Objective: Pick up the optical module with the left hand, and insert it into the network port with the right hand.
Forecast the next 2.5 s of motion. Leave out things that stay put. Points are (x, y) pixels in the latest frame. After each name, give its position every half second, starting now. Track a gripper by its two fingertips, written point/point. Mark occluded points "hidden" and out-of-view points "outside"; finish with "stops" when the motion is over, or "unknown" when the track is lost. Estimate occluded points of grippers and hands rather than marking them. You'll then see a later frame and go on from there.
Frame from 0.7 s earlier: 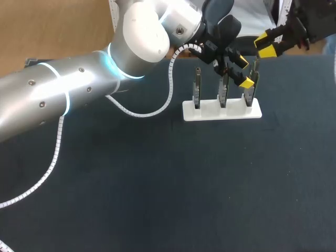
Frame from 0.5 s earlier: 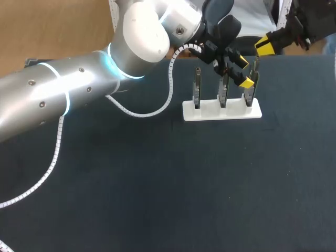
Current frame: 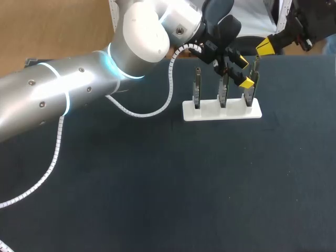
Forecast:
robot's right gripper: (257, 51)/(257, 51) (256, 55)/(256, 55) (255, 61)/(255, 61) stops

